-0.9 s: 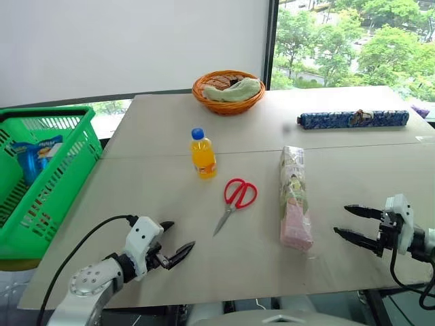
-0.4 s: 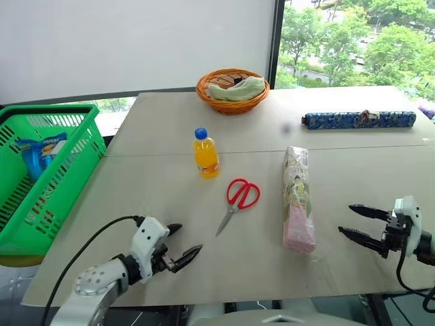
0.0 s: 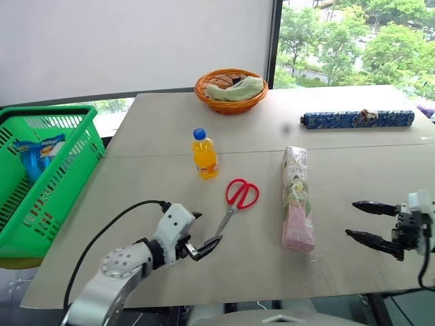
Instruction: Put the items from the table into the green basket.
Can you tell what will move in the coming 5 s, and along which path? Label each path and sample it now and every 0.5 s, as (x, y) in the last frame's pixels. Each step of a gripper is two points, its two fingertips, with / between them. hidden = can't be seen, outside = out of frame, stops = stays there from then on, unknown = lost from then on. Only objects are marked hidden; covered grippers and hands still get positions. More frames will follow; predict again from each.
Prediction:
red-handled scissors: (238, 200) (238, 200) (238, 200) (238, 200) (238, 200) (238, 200) (225, 207) (160, 185) (174, 129) (181, 131) (185, 134)
left gripper: (202, 214)/(222, 236) (215, 211)/(236, 230) (222, 212)/(236, 223) (224, 215)/(230, 218) (222, 211)/(241, 224) (223, 215)/(232, 220) (208, 225)/(214, 228) (152, 206)/(158, 206) (164, 135)/(170, 139) (151, 146)/(173, 153) (174, 149)/(200, 160)
right gripper: (351, 204)/(345, 231) (333, 200)/(335, 242) (326, 194)/(330, 241) (323, 188)/(327, 233) (322, 182)/(324, 226) (321, 181)/(322, 224) (327, 178)/(324, 217) (325, 178)/(325, 217) (332, 125)/(315, 153) (336, 123)/(315, 150) (321, 137)/(305, 166)

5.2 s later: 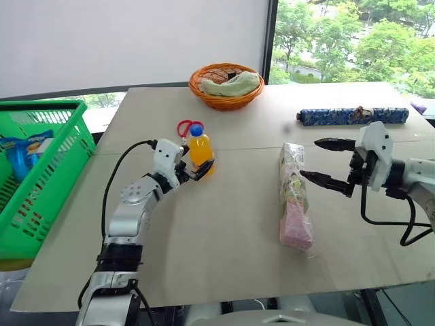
red-handled scissors: (187, 134) (184, 134) (183, 134) (191, 131) (191, 131) (182, 137) (174, 141) (162, 145) (150, 148) hidden (194, 131)
orange drink bottle with blue cap: (200, 151) (195, 148) (154, 141) (7, 128) hidden hidden (16, 211) hidden hidden hidden (39, 183)
long pink wrapped package: (294, 197) (292, 196) (291, 196) (297, 199) (297, 199) (291, 197) (286, 195) (261, 163) (236, 131) (161, 83) (11, 49)
left gripper: (188, 147)/(214, 160) (185, 142)/(211, 151) (147, 134)/(169, 140) (1, 123)/(19, 125) (7, 117)/(35, 119) (152, 146)/(174, 153) (270, 170)/(287, 181) (247, 147)/(263, 156) (224, 124)/(239, 131) (151, 88)/(167, 93) (2, 69)/(26, 73)
right gripper: (314, 142)/(300, 172) (307, 143)/(292, 173) (298, 138)/(283, 167) (282, 114)/(268, 145) (292, 124)/(279, 153) (331, 158)/(312, 183) (364, 192)/(340, 213) (352, 175)/(329, 198) (340, 159)/(319, 183) (305, 136)/(288, 163) (261, 117)/(251, 147)

